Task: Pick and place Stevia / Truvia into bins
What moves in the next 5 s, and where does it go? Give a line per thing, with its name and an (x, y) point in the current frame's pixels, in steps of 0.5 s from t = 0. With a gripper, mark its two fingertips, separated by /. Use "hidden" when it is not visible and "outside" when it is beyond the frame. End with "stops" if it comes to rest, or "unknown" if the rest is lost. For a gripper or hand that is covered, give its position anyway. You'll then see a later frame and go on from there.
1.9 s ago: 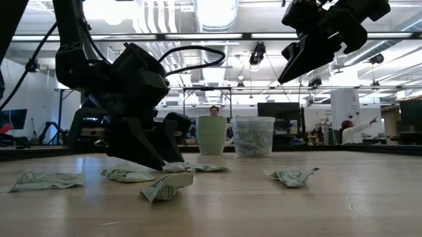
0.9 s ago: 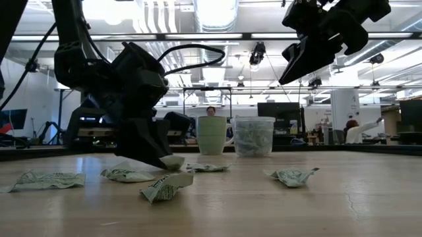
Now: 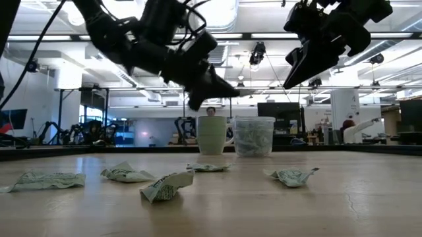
crumpled sweetener packet: (247, 92) (243, 103) (248, 111) (249, 116) (248, 120) (248, 120) (248, 121) (249, 131) stops
robot's left gripper: (236, 95)/(236, 95) (236, 103)/(236, 103) (239, 114)/(239, 114) (239, 112)/(240, 113) (234, 97)/(235, 103) (191, 94)/(187, 98) (165, 86)/(161, 88) (164, 85)/(160, 87) (163, 86)/(158, 87) (94, 123)/(71, 117) outside
robot's right gripper: (288, 87)/(286, 88) (290, 88)/(287, 89) (290, 89)/(288, 89) (291, 89)/(288, 90) (265, 76)/(264, 76) (257, 87)/(257, 87) (239, 115)/(240, 114) (244, 129)/(244, 128) (249, 111)/(249, 111) (267, 84)/(266, 84) (273, 70)/(271, 72)

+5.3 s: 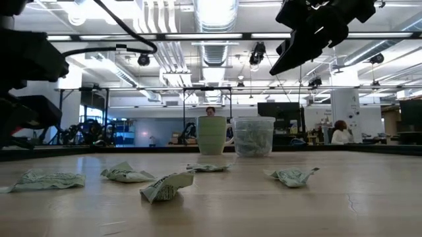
crumpled sweetener packet: hidden hidden hidden (67, 138) (186, 85) (226, 81) (244, 98) (246, 102) (251, 111) (253, 116) (254, 119)
robot's left gripper: outside outside outside (86, 129)/(85, 129) (195, 77)/(195, 78) (225, 80)/(225, 80) (245, 96)/(245, 96) (244, 96)/(245, 96) (248, 110)/(248, 111) (246, 114)/(247, 116) (232, 98)/(233, 100)
robot's right gripper: (274, 73)/(272, 74) (275, 75)/(273, 76) (275, 74)/(273, 76) (275, 75)/(273, 77) (282, 87)/(281, 88) (287, 90)/(285, 91) (287, 90)/(285, 91) (286, 87)/(284, 88) (287, 88)/(285, 89) (288, 88)/(285, 89) (281, 85)/(279, 87)

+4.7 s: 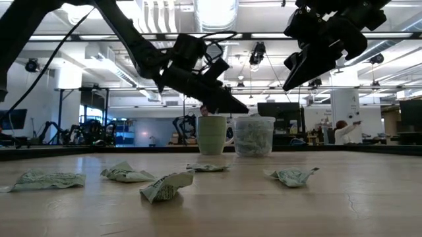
crumpled sweetener packet: (208, 168) (208, 168) (208, 168) (208, 168) (208, 168) (208, 166) (208, 166) (210, 163) (215, 150) (225, 115) (241, 110)
robot's left gripper: (245, 108)/(248, 111) (206, 99)/(199, 100) (145, 117)/(125, 116) (125, 121)/(105, 118) (125, 121)/(106, 119) stops
robot's right gripper: (288, 88)/(285, 89) (272, 84)/(270, 85) (249, 98)/(245, 100) (235, 130)/(230, 131) (230, 140)/(224, 140) (227, 160)/(221, 159) (231, 170)/(220, 168) (232, 173)/(228, 172) (231, 164)/(231, 164) (236, 108)/(236, 108) (248, 93)/(248, 93)

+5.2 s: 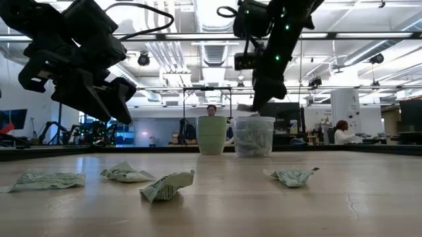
crumpled sweetener packet: (249, 129) (249, 129) (249, 133) stops
crumpled sweetener packet: (254, 119) (254, 122) (254, 129) stops
crumpled sweetener packet: (247, 108) (249, 115) (251, 125) (251, 125) (251, 125) (251, 125) (251, 127) (251, 129) (253, 132) (252, 130) (252, 128)
robot's right gripper: (254, 109)/(254, 109) (258, 116)/(258, 116) (257, 127)/(257, 127) (254, 126)/(254, 126) (263, 125)/(263, 122) (255, 111)/(255, 109) (246, 120)/(246, 118) (249, 127)/(249, 127) (252, 133)/(252, 133) (245, 128)/(245, 128) (250, 114)/(250, 114)

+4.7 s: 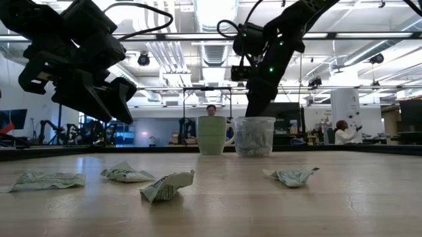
crumpled sweetener packet: (127, 173) (127, 173) (127, 173) (127, 173) (131, 169) (134, 167) (134, 167) (149, 157) (189, 134) (228, 106) (238, 96)
robot's left gripper: (129, 122)/(110, 120) (129, 121)/(111, 120) (127, 138)/(99, 135) (134, 143)/(98, 139) (143, 161)/(107, 160) (148, 173)/(111, 172) (143, 173)/(117, 173) (130, 174)/(129, 174) (180, 145)/(179, 146) (223, 108)/(223, 109) (229, 95)/(229, 95)
robot's right gripper: (245, 125)/(245, 125) (250, 102)/(250, 102) (254, 87)/(254, 87) (286, 94)/(286, 94) (307, 114)/(307, 114) (306, 112)/(306, 112) (310, 117)/(310, 117) (309, 117)/(309, 117) (311, 120)/(311, 120) (311, 120)/(311, 120) (315, 126)/(315, 126)

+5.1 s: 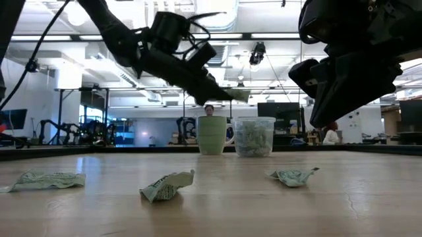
crumpled sweetener packet: (238, 95) (249, 110) (247, 118) stops
robot's left gripper: (231, 97)/(231, 97) (241, 111)/(241, 112) (239, 113)/(240, 116) (233, 94)/(237, 101) (191, 96)/(181, 98) (124, 126)/(96, 126) (122, 116)/(92, 114) (120, 117)/(90, 115) stops
robot's right gripper: (314, 126)/(314, 126) (314, 127)/(314, 127) (307, 128)/(307, 128) (310, 132)/(310, 132) (325, 106)/(325, 106) (314, 112)/(304, 113) (317, 115)/(287, 120) (309, 144)/(277, 146) (303, 172)/(274, 169) (298, 176)/(275, 173) (285, 173)/(282, 172)

